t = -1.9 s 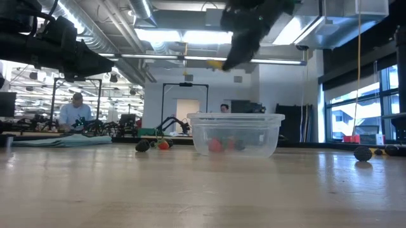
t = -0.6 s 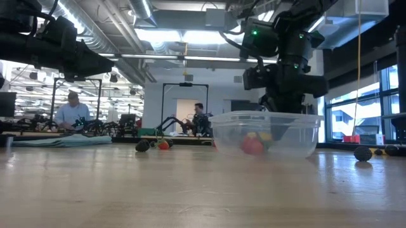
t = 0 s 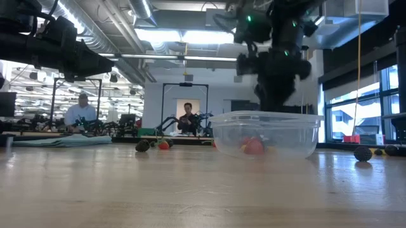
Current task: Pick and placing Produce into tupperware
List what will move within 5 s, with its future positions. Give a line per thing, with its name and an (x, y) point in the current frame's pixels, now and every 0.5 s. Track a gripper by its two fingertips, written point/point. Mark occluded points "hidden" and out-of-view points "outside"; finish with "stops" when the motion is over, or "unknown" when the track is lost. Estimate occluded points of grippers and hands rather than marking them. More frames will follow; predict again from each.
blackberry: (363, 154) (363, 154) (363, 154) (363, 154) (363, 154) (363, 154) (363, 154) (279, 78) (240, 76) (241, 124) (243, 142)
robot's right gripper: (265, 122)/(261, 124) (276, 59)/(276, 66) (364, 94)/(350, 99) (367, 126)/(353, 129) (369, 153)/(355, 151) (373, 163)/(360, 161) (371, 160)/(362, 159) (280, 74)/(275, 80) (232, 71)/(232, 74) (240, 133)/(238, 133) (243, 144)/(241, 143)

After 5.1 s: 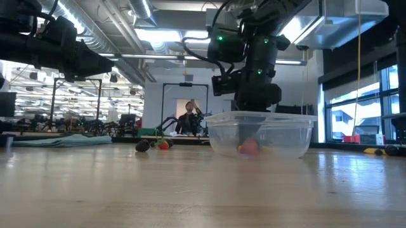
small yellow banana: hidden hidden hidden hidden hidden hidden (405, 163) (357, 126) (276, 63) (245, 78) (251, 121)
robot's right gripper: (244, 144)/(243, 143) (244, 102)/(243, 105) (281, 33)/(276, 45) (379, 78)/(358, 88) outside outside outside (394, 138)/(392, 138) (250, 29)/(250, 30) (244, 78)/(244, 78) (254, 133)/(254, 133)

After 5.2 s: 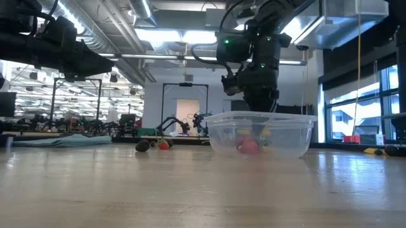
small yellow banana: (254, 132) (256, 146) stops
robot's right gripper: (256, 135)/(257, 135) (260, 134)/(262, 137) (264, 107)/(268, 113) (315, 89)/(317, 88) (363, 113)/(365, 110) (370, 135)/(368, 133) (370, 135)/(368, 133) (388, 138)/(381, 136) (388, 148)/(379, 142) (394, 150)/(385, 145) (394, 150)/(387, 146)

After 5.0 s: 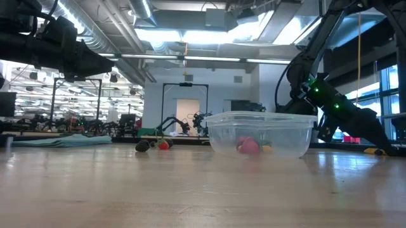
blackberry: (392, 151) (392, 151) (394, 151) (396, 151) (383, 142) (317, 106) (274, 102) (265, 129) (271, 141) (277, 146) (277, 146)
robot's right gripper: (394, 150)/(387, 146) (400, 151)/(391, 146) (401, 151)/(393, 148) outside/(403, 152) (394, 152)/(391, 150) (328, 108)/(330, 111) (247, 77)/(248, 82) (259, 133)/(261, 134) (261, 139)/(264, 142) (259, 107)/(263, 112) (300, 106)/(307, 106)

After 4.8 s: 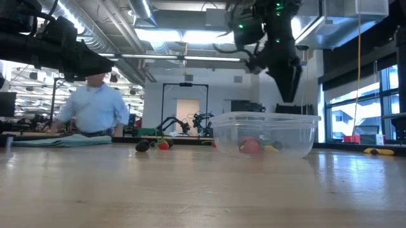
small yellow banana: (379, 151) (379, 151) (379, 151) (379, 151) (379, 151) (379, 151) (378, 151) (372, 151) (356, 147) (315, 115) (267, 77)
small dark blueberry: (374, 152) (374, 152) (374, 152) (374, 152) (374, 152) (374, 152) (373, 152) (372, 152) (364, 152) stops
robot's right gripper: (287, 101)/(292, 102) (330, 115)/(341, 114) (356, 140)/(371, 137) (362, 145)/(379, 142) (360, 148)/(376, 145) (362, 151)/(379, 148) (369, 156)/(384, 154) (372, 157)/(373, 156) (356, 152)/(357, 152) (302, 115)/(302, 115) (254, 65)/(254, 66)

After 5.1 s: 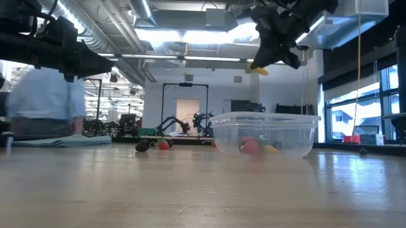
small yellow banana: (258, 69) (259, 118) (265, 142) (267, 147) stops
robot's right gripper: (252, 69)/(253, 69) (250, 117)/(250, 117) (251, 129)/(255, 131) (242, 93)/(255, 103) (279, 59)/(295, 65) (295, 86)/(311, 94) (329, 107)/(342, 115) (356, 134)/(369, 141) (353, 135)/(367, 145) (338, 128)/(350, 135) (340, 135)/(353, 137)

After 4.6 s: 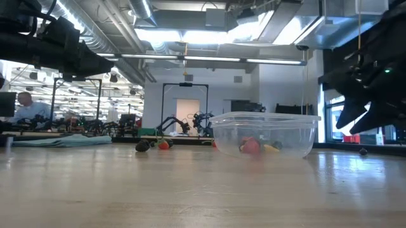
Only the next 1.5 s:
robot's right gripper: (337, 127)/(350, 132) (340, 140)/(354, 142) (357, 152)/(374, 152) (357, 155)/(374, 156)

